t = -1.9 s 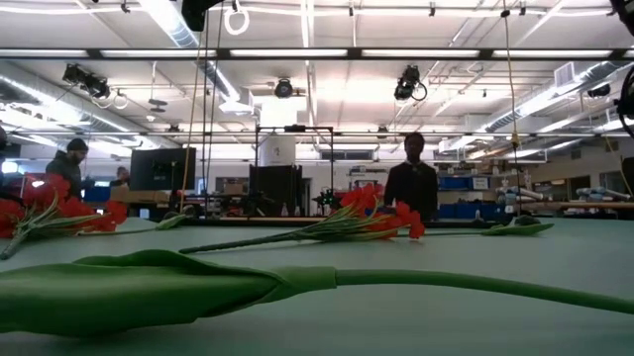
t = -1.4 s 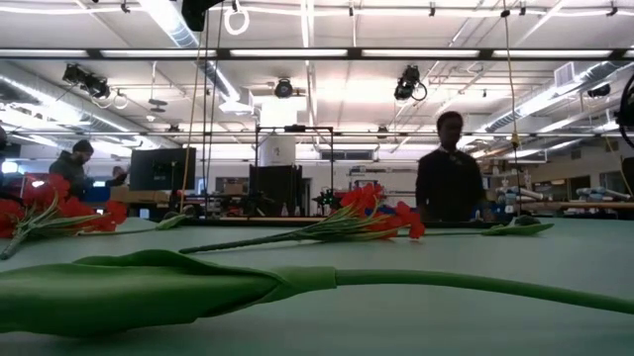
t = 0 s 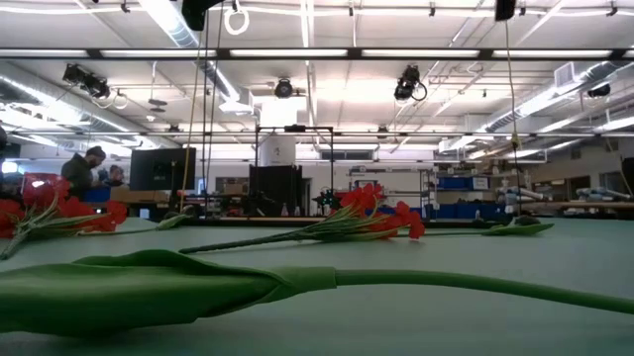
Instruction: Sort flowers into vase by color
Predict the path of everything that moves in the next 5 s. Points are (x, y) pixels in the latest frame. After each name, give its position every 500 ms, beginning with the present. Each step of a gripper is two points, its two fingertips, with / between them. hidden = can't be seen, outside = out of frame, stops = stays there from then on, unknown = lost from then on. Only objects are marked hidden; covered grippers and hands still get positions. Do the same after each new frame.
yellow tulip with green stem: (188, 293) (188, 293) (188, 293) (188, 293) (188, 293) (188, 293) (188, 293) (188, 293) (188, 298) (193, 260) (222, 100)
robot's left gripper: outside outside (224, 57)/(225, 35) (214, 74)/(215, 53) (210, 90)/(206, 68) (238, 100)/(248, 69) (278, 74)/(253, 13) (174, 184)/(89, 129) (204, 306)/(124, 318) (162, 316)/(156, 318) (264, 82)/(262, 82)
robot's right gripper: outside (343, 53)/(358, 79) (317, 168)/(344, 185) (307, 192)/(337, 210) (317, 140)/(345, 161) (368, 67)/(387, 87) (405, 64)/(418, 83) (408, 63)/(420, 82) (408, 64)/(419, 83) (406, 67)/(417, 85) (396, 57)/(406, 78)

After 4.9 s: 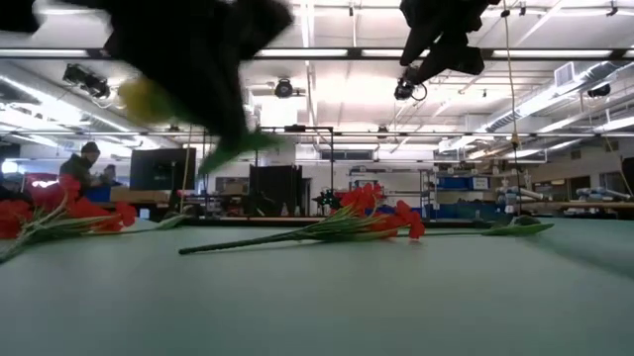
yellow tulip with green stem: (213, 129) (256, 6) (284, 5) (292, 3) (313, 20) (357, 40) (457, 20) hidden hidden hidden hidden
robot's left gripper: (242, 136)/(241, 137) outside outside outside outside outside outside (239, 7)/outside stops
robot's right gripper: (400, 65)/(411, 84) outside/(371, 3) outside outside (300, 13)/(300, 14) outside outside outside outside outside outside

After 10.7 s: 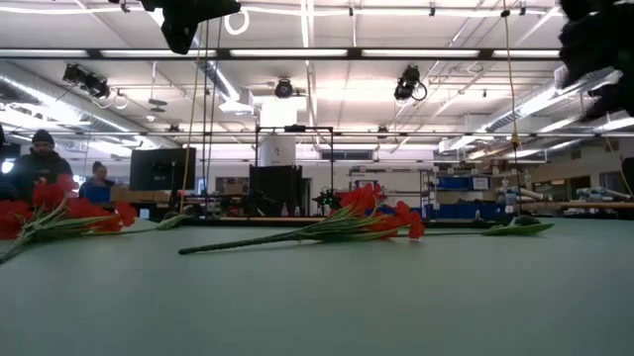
pale tulip with green stem: (503, 228) (503, 228) (503, 228) (504, 228) (507, 228) (509, 228) (485, 204) (425, 141) (364, 79) (292, 41) (202, 40)
robot's left gripper: (239, 5)/outside (239, 6)/outside (239, 6)/outside (239, 6)/outside (240, 4)/outside (242, 9)/outside (241, 13)/outside outside outside outside outside
robot's right gripper: (560, 94)/(582, 123) (473, 125)/(498, 145) (456, 188)/(482, 200) (481, 230)/(502, 235) (491, 238)/(508, 244) (491, 234)/(501, 238) (497, 241)/(502, 242) (399, 182)/(400, 183) (347, 104)/(347, 104) (295, 20)/(295, 21) outside

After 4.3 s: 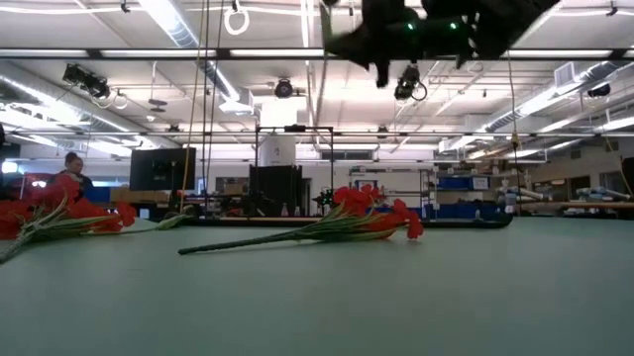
pale tulip with green stem: (328, 42) (238, 40) (158, 41) (114, 45) (106, 46) (122, 42) (133, 45) (134, 44) (127, 46) (119, 47) hidden
robot's left gripper: outside outside (163, 24)/(166, 13) (152, 52)/(156, 41) (135, 61)/(138, 50) (136, 33)/(136, 19) (142, 33)/(139, 9) (153, 32)/(154, 10) (162, 25)/(163, 14) (162, 16)/(162, 15) outside
robot's right gripper: (323, 48)/(323, 48) (245, 9)/(245, 9) outside (105, 28)/(105, 28) (120, 29)/(120, 30) (132, 23)/(132, 23) (149, 38)/(149, 38) (148, 32)/(148, 32) (142, 23)/(142, 23) (131, 21)/(136, 33) outside/(142, 7)

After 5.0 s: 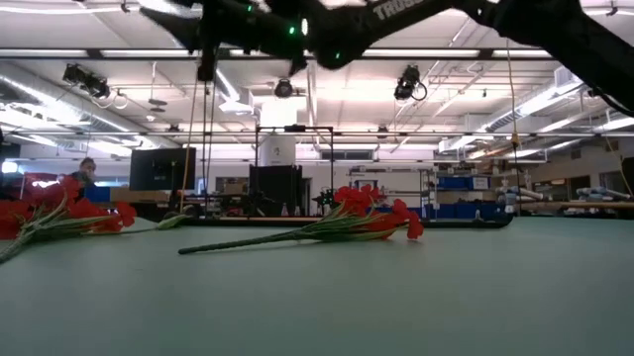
robot's left gripper: outside outside outside outside outside outside outside outside outside (62, 22)/outside (55, 58)/(33, 25)
robot's right gripper: outside/(142, 7) outside outside outside outside outside outside outside (261, 7)/(279, 27) (280, 124)/(305, 136) (299, 232)/(335, 234)

